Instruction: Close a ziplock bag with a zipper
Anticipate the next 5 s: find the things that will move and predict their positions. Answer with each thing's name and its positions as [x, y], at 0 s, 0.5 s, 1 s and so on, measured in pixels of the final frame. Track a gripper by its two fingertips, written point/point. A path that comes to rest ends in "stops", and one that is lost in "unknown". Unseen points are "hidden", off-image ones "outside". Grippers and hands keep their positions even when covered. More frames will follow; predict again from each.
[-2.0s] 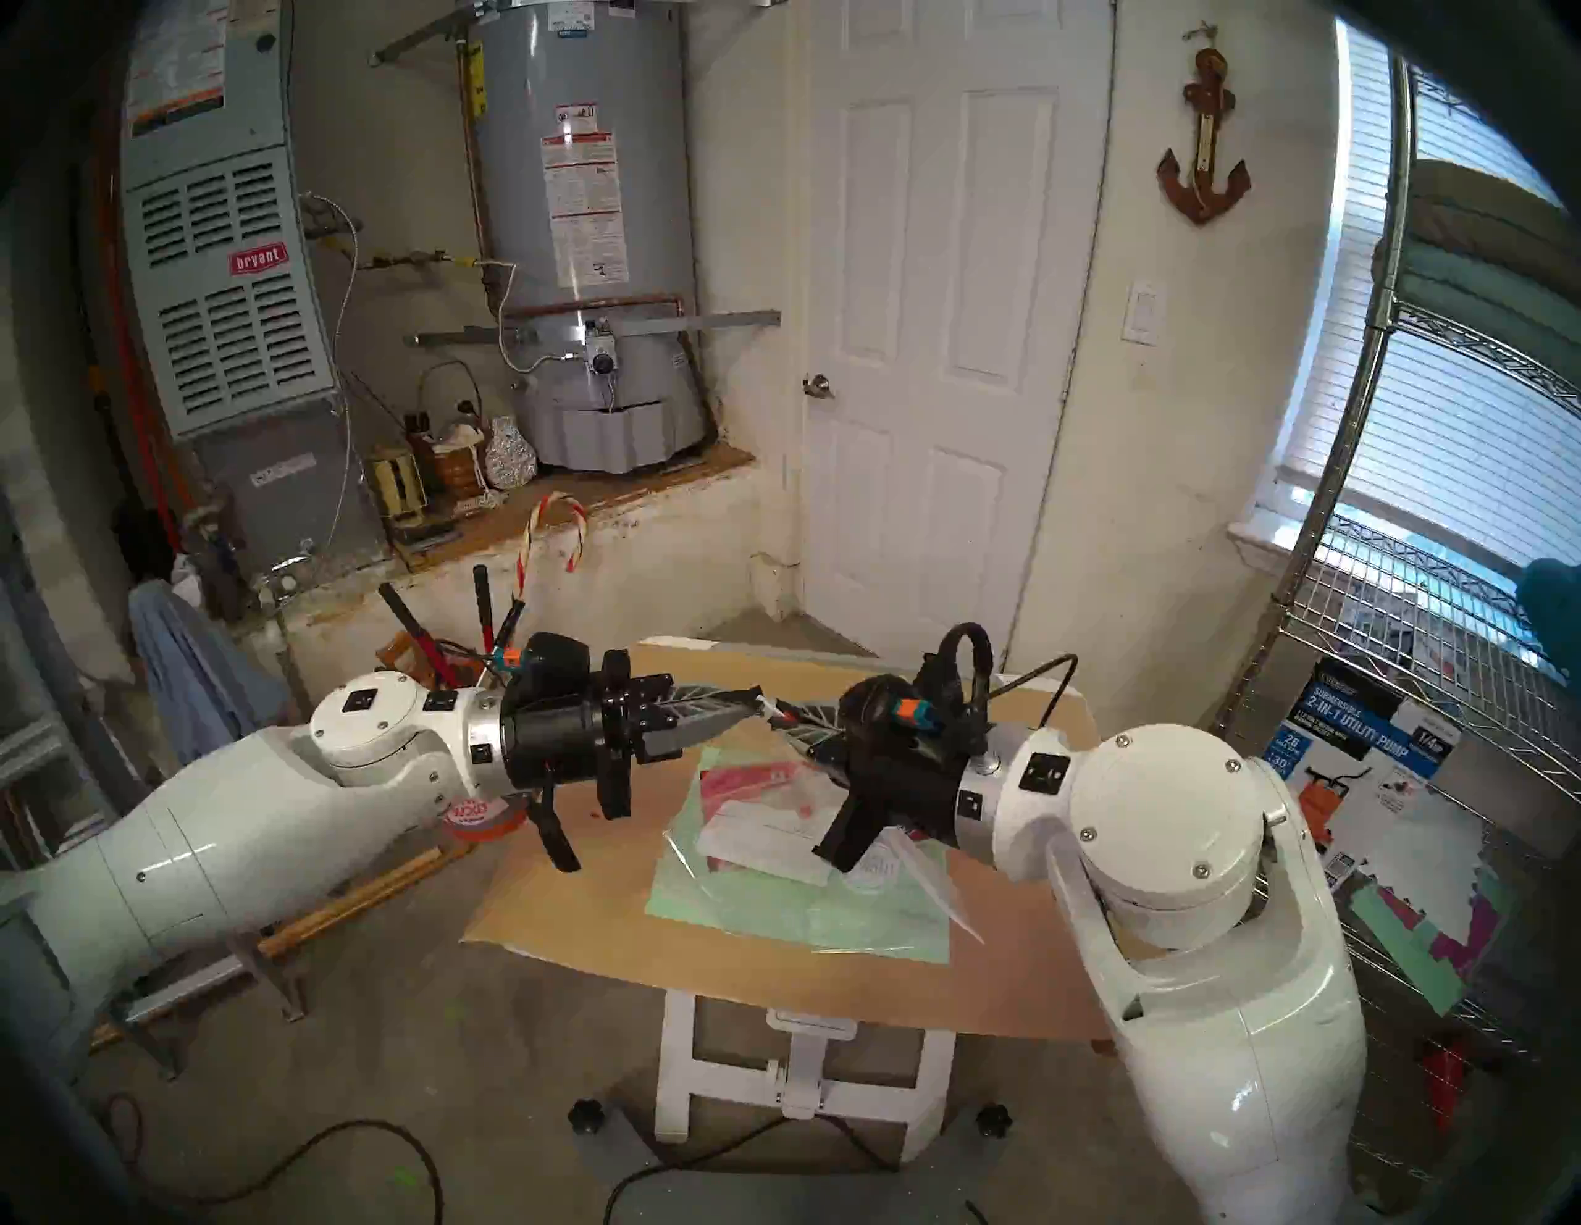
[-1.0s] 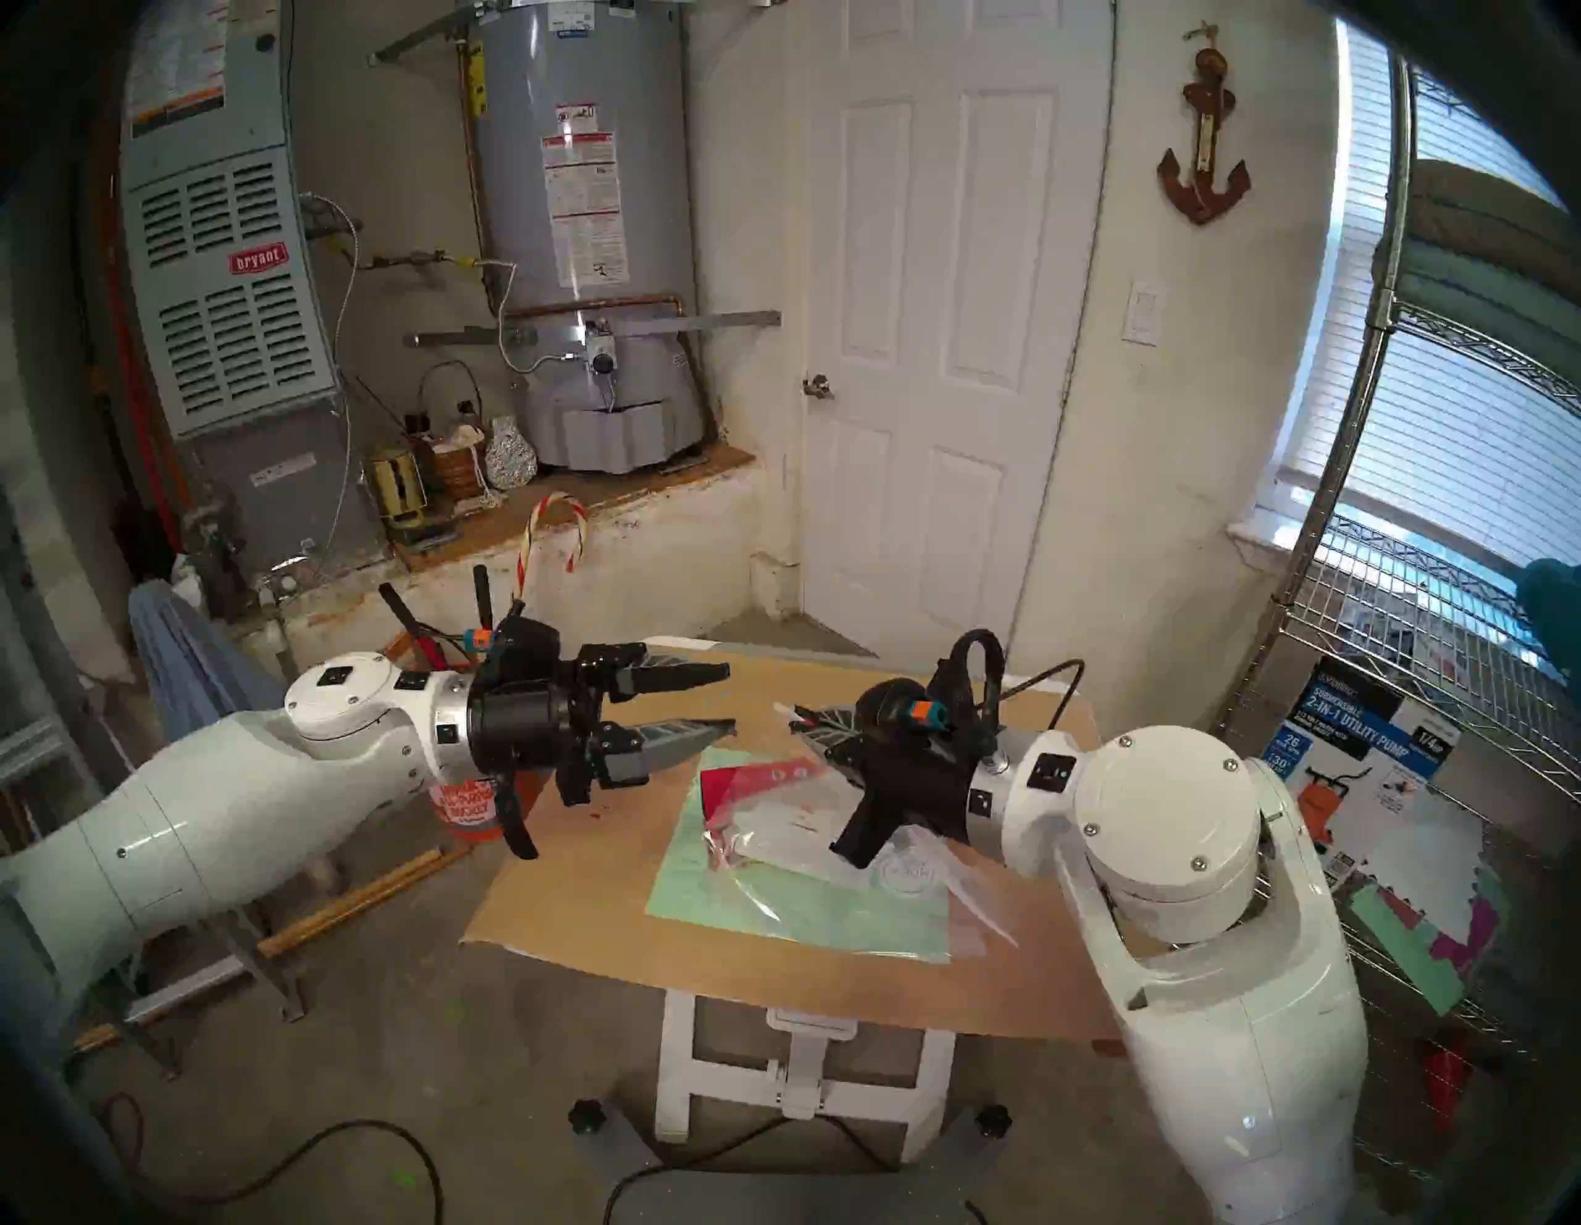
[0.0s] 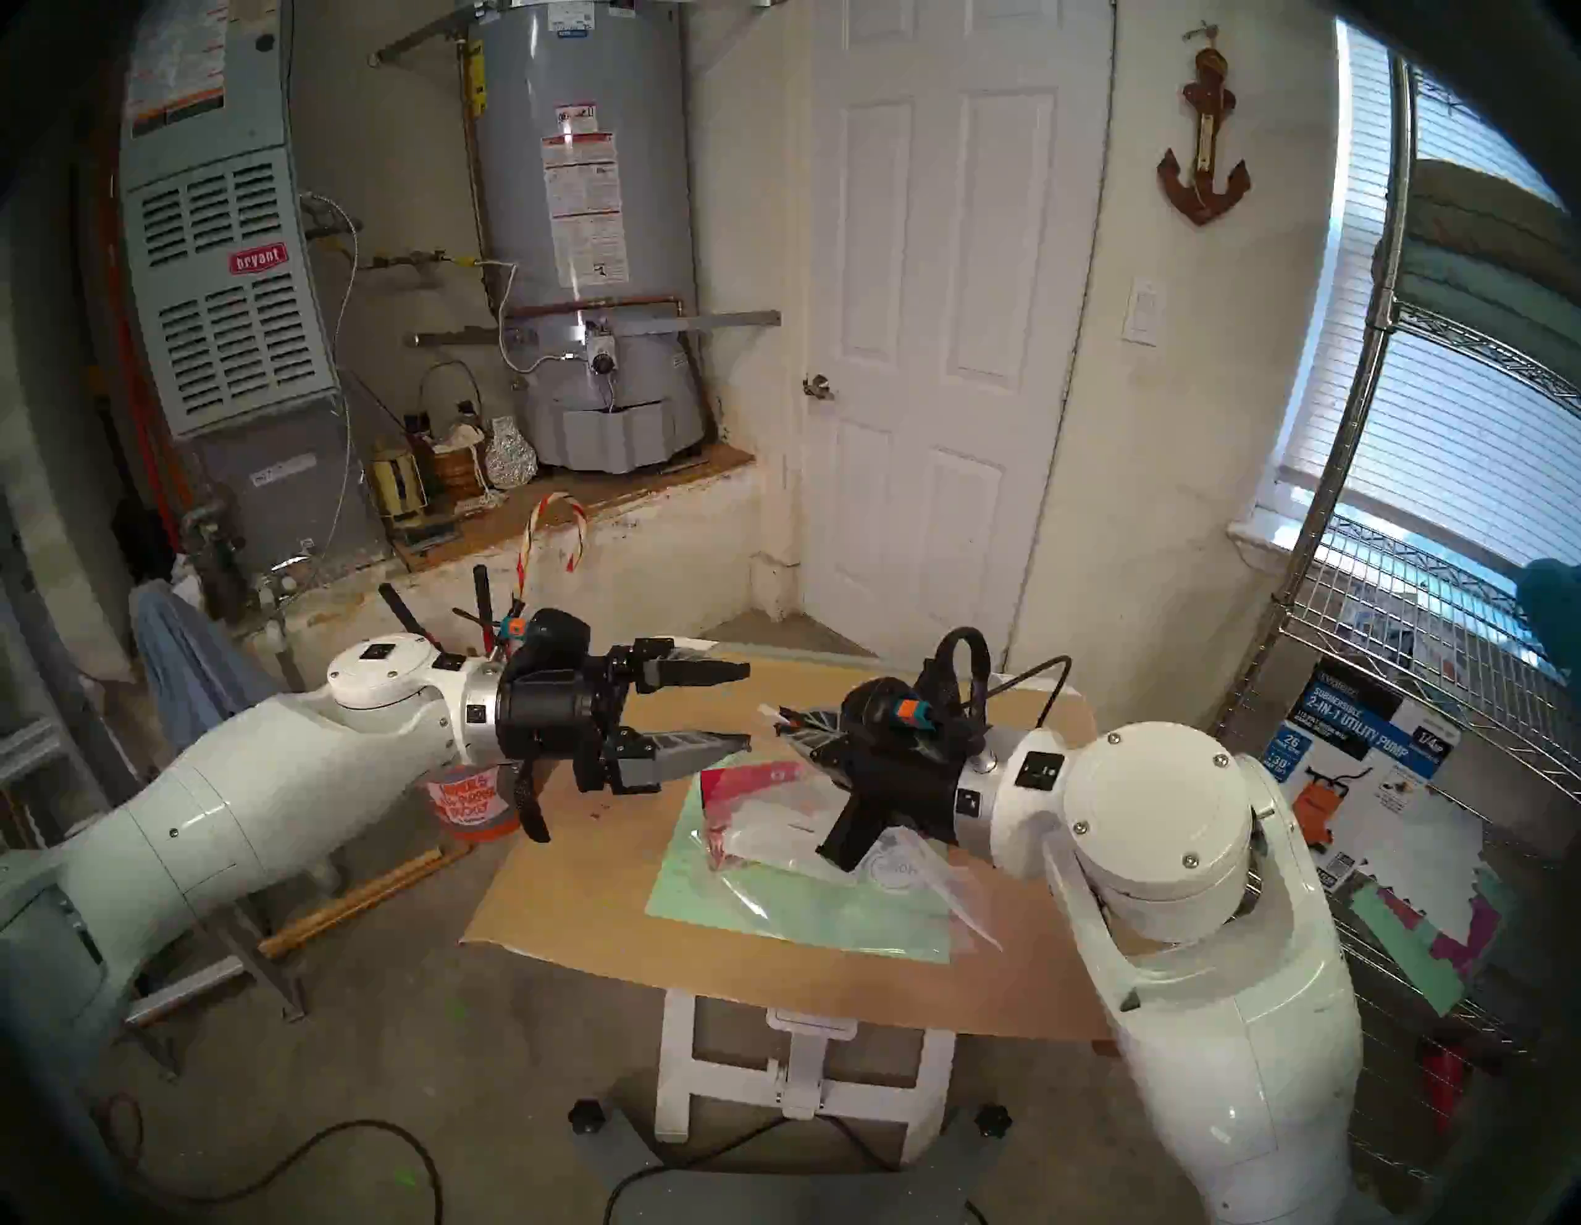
clear ziplock bag: [825, 842] [823, 842] [815, 840] [810, 840] [817, 838] [811, 839] [802, 835] [788, 831] [791, 837] [805, 843] [804, 839]
robot's left gripper: [742, 677]/[743, 735] [754, 691]/[746, 754] [762, 696]/[752, 759] [771, 694]/[760, 757] [772, 711]/[762, 759] [773, 710]/[767, 744] [774, 712]/[770, 734] [768, 724]/[768, 727] [770, 730]/[770, 732] [764, 694]/[751, 741] [756, 687]/[748, 713]

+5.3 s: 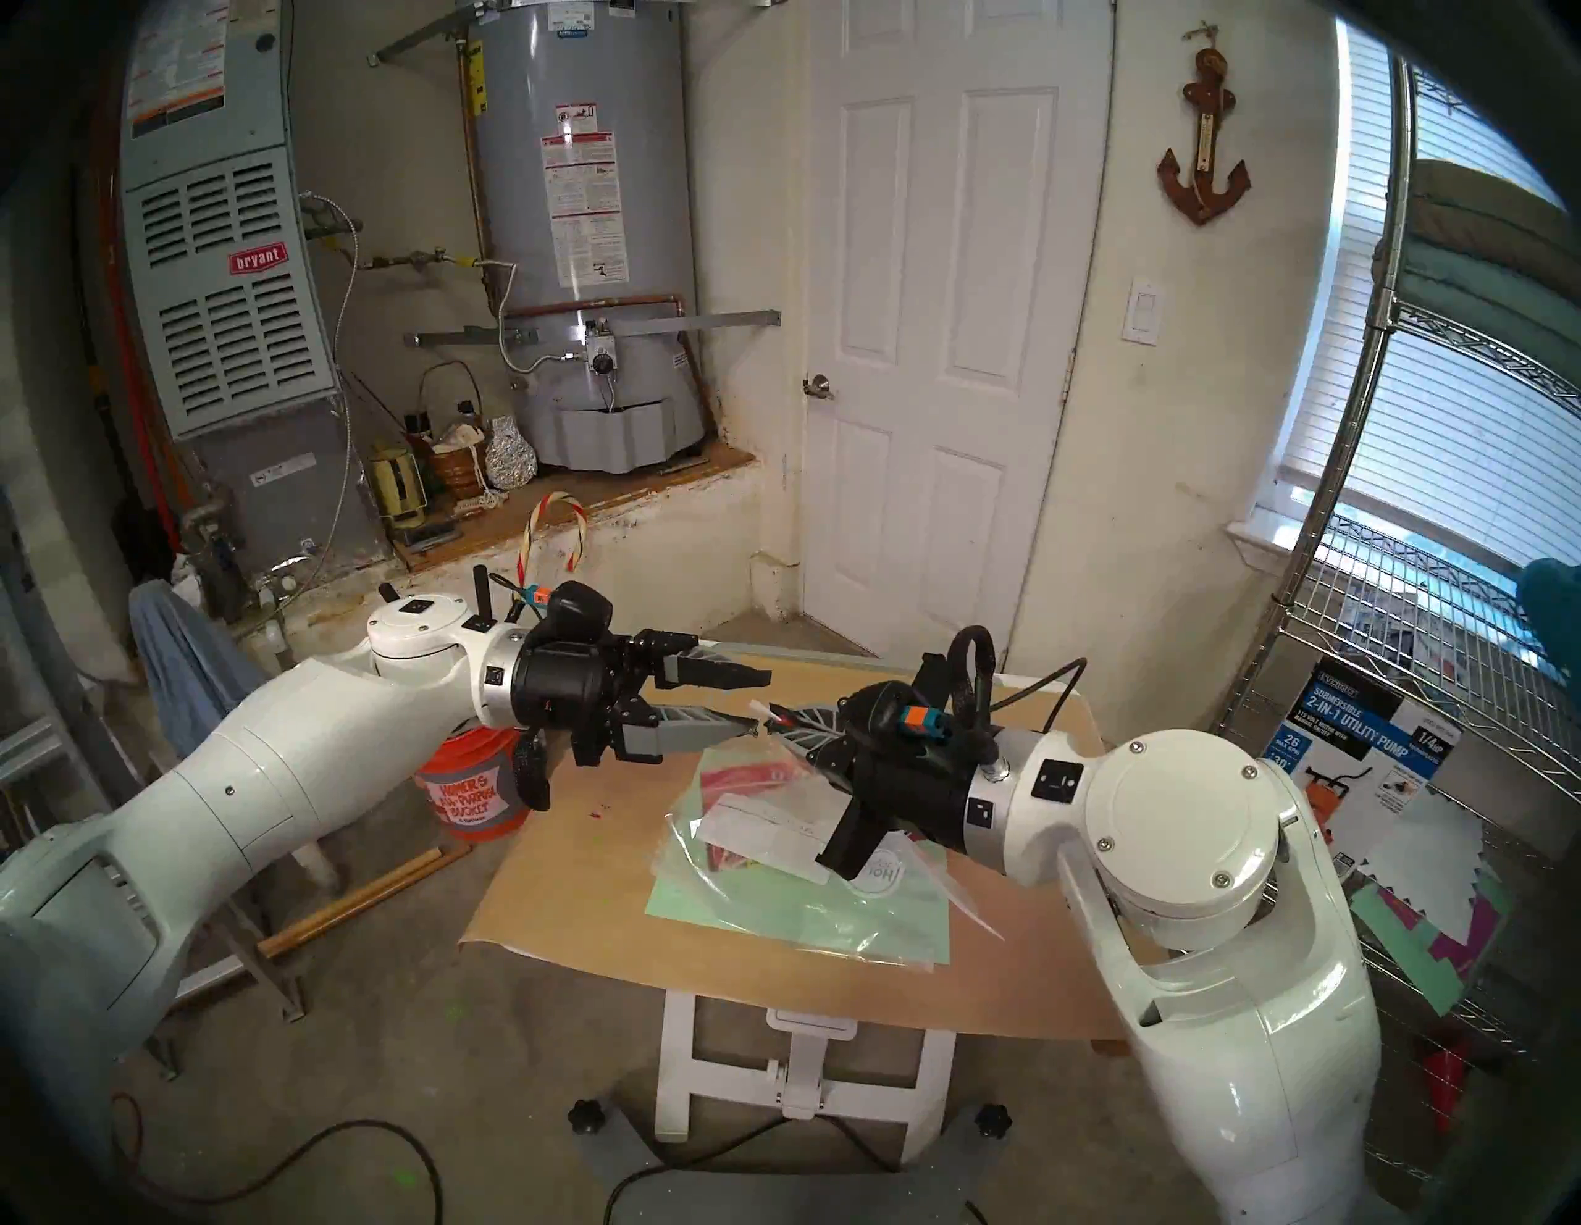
clear ziplock bag: [803, 837] [798, 835] [788, 830] [780, 823] [772, 816] [761, 799] [750, 779] [741, 768] [788, 801] [803, 816] [807, 823]
robot's left gripper: [761, 687]/[752, 717] [765, 690]/[756, 718] [762, 700]/[761, 702] [765, 678]/[765, 680] [754, 669]/[754, 671] [731, 633]/[731, 636] [694, 593]/[695, 595] [665, 571]/[665, 573] [646, 551]/[646, 553] [646, 546]/[647, 548] [638, 532]/[638, 534]
robot's right gripper: [779, 720]/[777, 724] [776, 718]/[774, 721] [778, 714]/[776, 717] [783, 707]/[782, 710] [803, 711]/[802, 714] [829, 719]/[827, 722] [869, 726]/[868, 729] [908, 731]/[907, 734] [956, 740]/[954, 743] [959, 727]/[957, 729] [970, 714]/[969, 717]

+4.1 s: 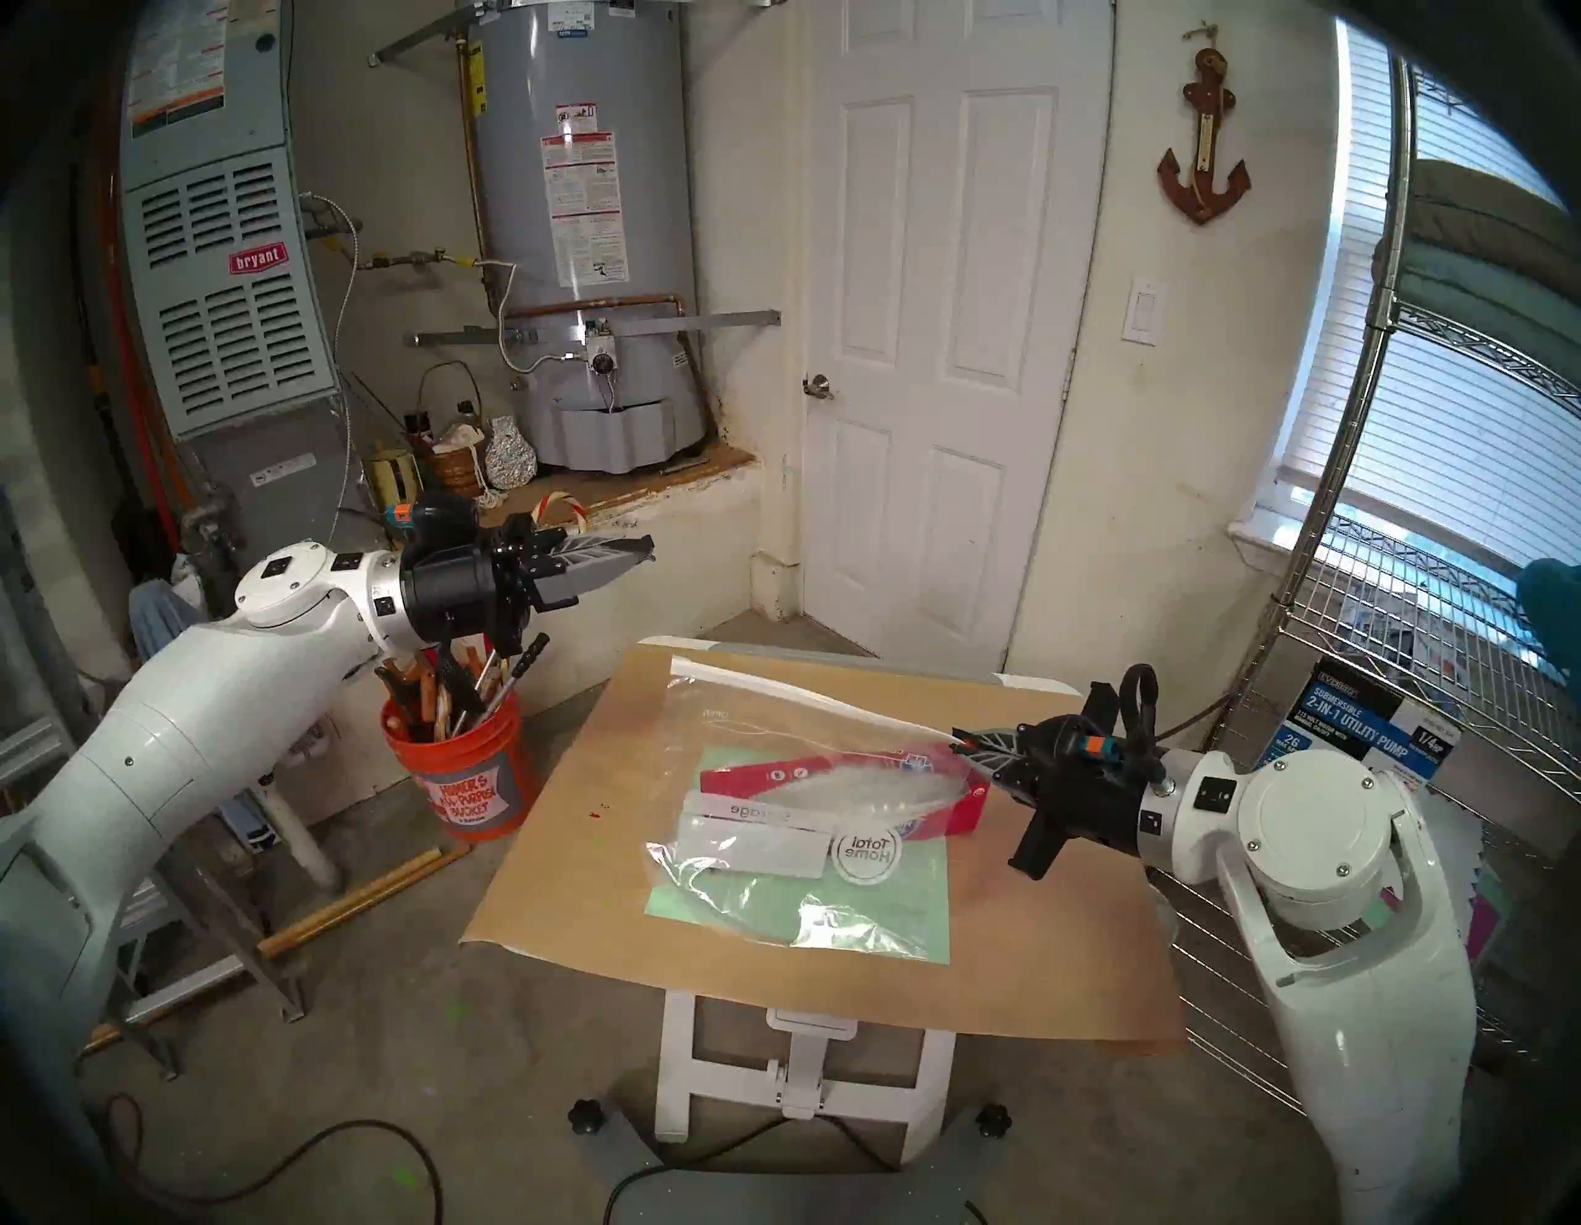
clear ziplock bag: [800, 810] [804, 817] [807, 824] [811, 826] [816, 806] [825, 814] [827, 832] stops
robot's left gripper: [643, 546]/[644, 548] [647, 544]/[647, 546] [636, 524]/[636, 526] [626, 493]/[644, 552] [621, 508]/[642, 565] [621, 508]/[641, 564] [623, 500]/[649, 554] [613, 407]/[659, 443] [574, 309]/[631, 313] [594, 353]/[657, 339] [641, 371]/[715, 367]
robot's right gripper: [962, 742]/[960, 745] [957, 721]/[955, 724] [962, 718]/[960, 721] [922, 718]/[921, 720] [925, 689]/[923, 691] [935, 678]/[929, 687] [994, 623]/[941, 675] [1094, 520]/[1017, 551] [1208, 434]/[1115, 441] [1222, 427]/[1125, 421] [1212, 438]/[1112, 437]

